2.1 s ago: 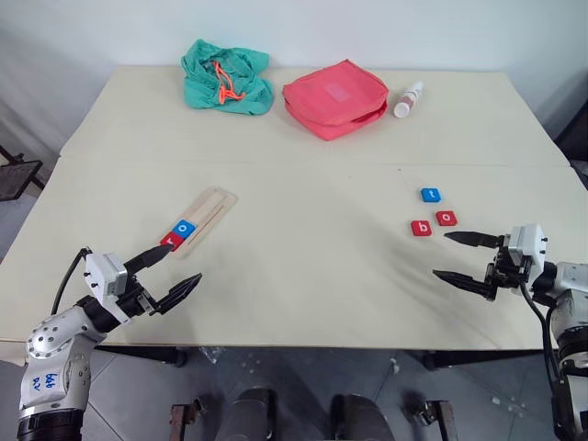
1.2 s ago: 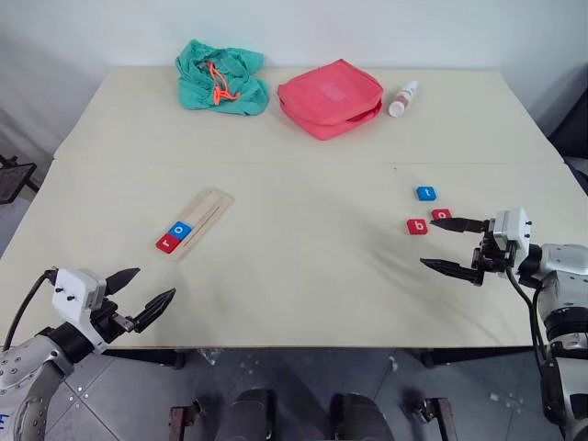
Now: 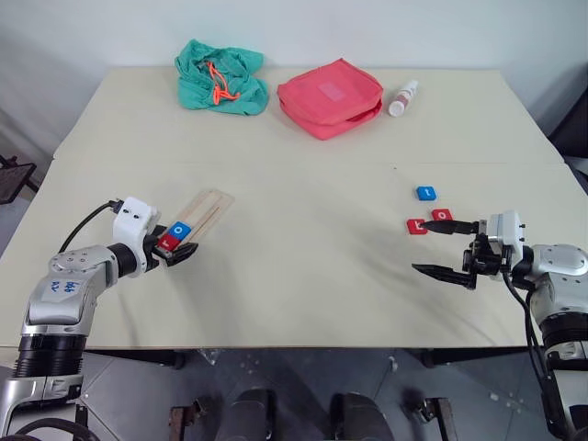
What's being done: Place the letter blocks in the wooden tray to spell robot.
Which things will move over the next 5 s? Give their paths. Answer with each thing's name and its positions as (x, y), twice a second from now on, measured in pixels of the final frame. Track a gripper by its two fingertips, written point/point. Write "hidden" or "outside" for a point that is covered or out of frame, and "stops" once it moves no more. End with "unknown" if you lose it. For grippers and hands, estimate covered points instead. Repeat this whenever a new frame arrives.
wooden tray: (195, 224) (232, 228) (278, 232) (318, 248) (337, 267) stops
red letter r block: (168, 243) (201, 243) (243, 244) (279, 253) (300, 265) stops
blue letter o block: (180, 231) (216, 233) (260, 237) (297, 249) (318, 264) stops
left gripper: (171, 228)/(198, 243) (207, 227)/(229, 249) (253, 226)/(266, 256) (293, 237)/(300, 270) (314, 250)/(318, 284) (321, 239)/(324, 281) (300, 204)/(306, 249) (276, 204)/(283, 250) (262, 233)/(265, 279) (257, 243)/(259, 289) (259, 243)/(261, 289)
right gripper: (419, 225)/(412, 265) (421, 227)/(414, 268) (424, 230)/(416, 271) (430, 237)/(422, 279) (438, 249)/(431, 291) (448, 245)/(437, 285) (459, 237)/(434, 267) (459, 235)/(427, 255) (453, 241)/(419, 252) (449, 240)/(413, 248) (445, 235)/(409, 241)

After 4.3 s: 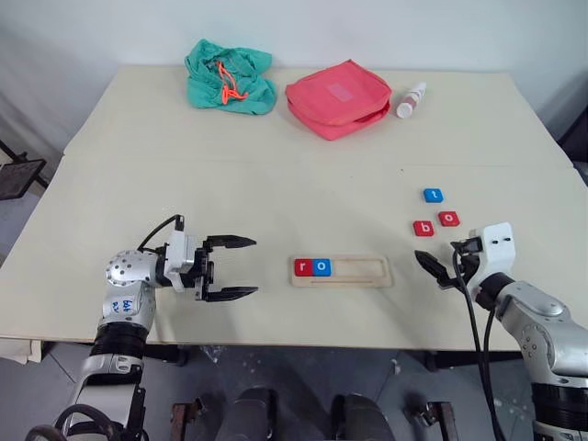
red letter b block: (424, 228) (422, 228) (420, 227) (416, 226) (417, 240) (417, 254) (417, 266) (417, 266) (417, 266) (410, 263) (391, 257)
blue letter t block: (434, 195) (432, 194) (430, 194) (425, 193) (425, 193) (425, 193) (425, 193) (425, 193) (425, 193) (422, 192) (427, 193)
left gripper: (256, 243)/(258, 289) (258, 243)/(260, 289) (260, 243)/(263, 289) (261, 243)/(265, 289) (260, 242)/(263, 289) (258, 242)/(261, 288) (257, 242)/(260, 288) (254, 251)/(256, 297) (249, 256)/(252, 303) stops
right gripper: (450, 243)/(414, 251) (446, 237)/(410, 244) (442, 231)/(406, 236) (436, 225)/(402, 228) (435, 240)/(402, 242) (434, 255)/(402, 257) (437, 267)/(398, 268) (431, 246)/(409, 273) (423, 239)/(417, 276) (414, 248)/(413, 273) (395, 248)/(394, 267)

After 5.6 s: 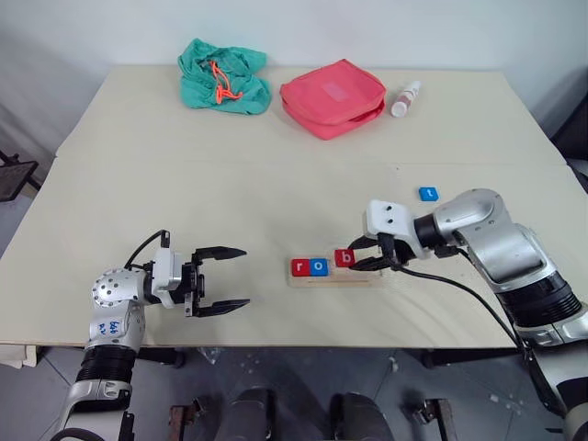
red letter b block: (345, 258) (336, 262) stops
red letter o block: hidden hidden hidden hidden hidden (442, 216) (442, 216) (442, 216) (441, 216) (436, 218) (437, 254)
left gripper: (247, 253)/(251, 300) (247, 252)/(251, 299) (248, 251)/(252, 298) (249, 247)/(253, 293) (251, 243)/(255, 289) (252, 240)/(256, 286) (250, 241)/(255, 286) (250, 237)/(255, 283) (248, 237)/(254, 282) (250, 233)/(255, 279) (252, 233)/(256, 278)
right gripper: (348, 247)/(348, 267) (340, 251)/(341, 271) (335, 243)/(338, 283) (381, 236)/(370, 266) (426, 229)/(402, 248) (462, 223)/(427, 234) (462, 219)/(427, 230) (459, 211)/(429, 219) (453, 211)/(428, 215) (446, 214)/(424, 217) (447, 250)/(425, 253)

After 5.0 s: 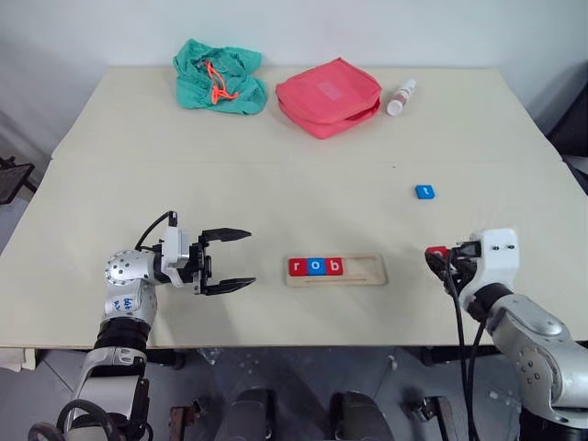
red letter o block: (437, 254) (436, 266) (436, 267) (436, 267) (436, 267) (427, 261) (371, 250) (356, 258) (355, 264) stops
left gripper: (252, 233)/(256, 278) (254, 232)/(259, 277) (254, 236)/(258, 281) (247, 244)/(253, 290) (242, 252)/(246, 299) (242, 249)/(247, 296) (238, 243)/(243, 290) (231, 244)/(237, 292) (234, 242)/(240, 290) (240, 239)/(245, 288) (244, 236)/(249, 285)
right gripper: (447, 250)/(425, 253) (453, 256)/(418, 257) (445, 251)/(413, 273) (436, 246)/(422, 276) (429, 244)/(431, 280) (424, 251)/(423, 270) (367, 240)/(367, 261) (352, 248)/(352, 267) (349, 244)/(349, 277) (367, 230)/(360, 264) (398, 207)/(380, 229)

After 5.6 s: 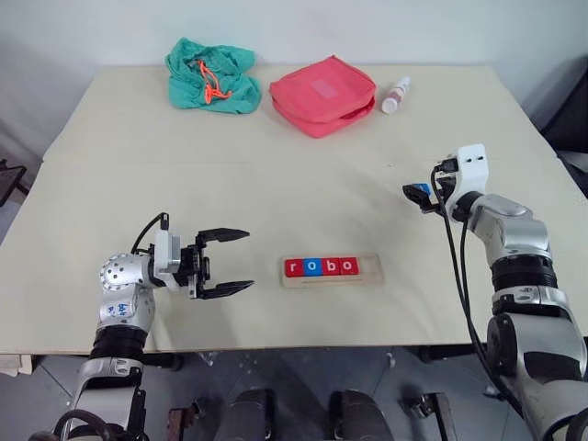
blue letter t block: (420, 190) (416, 188) (416, 193) (421, 225) (421, 257) (420, 259) (418, 261) (415, 259) (396, 257) (374, 260) (373, 264)
left gripper: (250, 233)/(254, 282) (249, 238)/(254, 286) (250, 238)/(254, 286) (253, 238)/(256, 286) (253, 238)/(257, 285) (252, 238)/(256, 285) (251, 239)/(256, 287) (249, 244)/(254, 292) (246, 245)/(251, 293) stops
right gripper: (435, 180)/(403, 186) (430, 184)/(405, 190) (427, 192)/(408, 198) (432, 227)/(411, 231) (432, 258)/(411, 265) (432, 256)/(410, 278) (427, 245)/(415, 280) (415, 239)/(412, 268) (394, 247)/(393, 267) (373, 250)/(372, 271) (372, 243)/(371, 274)

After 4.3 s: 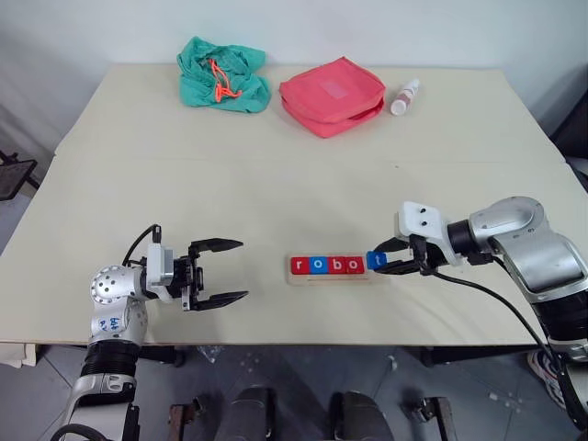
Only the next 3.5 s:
left gripper: (243, 243)/(248, 292) (242, 245)/(248, 293) (243, 242)/(248, 291) (243, 241)/(250, 289) (243, 241)/(250, 289) (232, 231)/(244, 276) (215, 216)/(235, 255) (204, 212)/(227, 249)
right gripper: (374, 250)/(373, 270) (371, 248)/(371, 272) (374, 237)/(373, 273) (383, 243)/(381, 266) (382, 264)/(381, 272) (393, 259)/(392, 275) (417, 247)/(415, 283) (434, 243)/(430, 285)

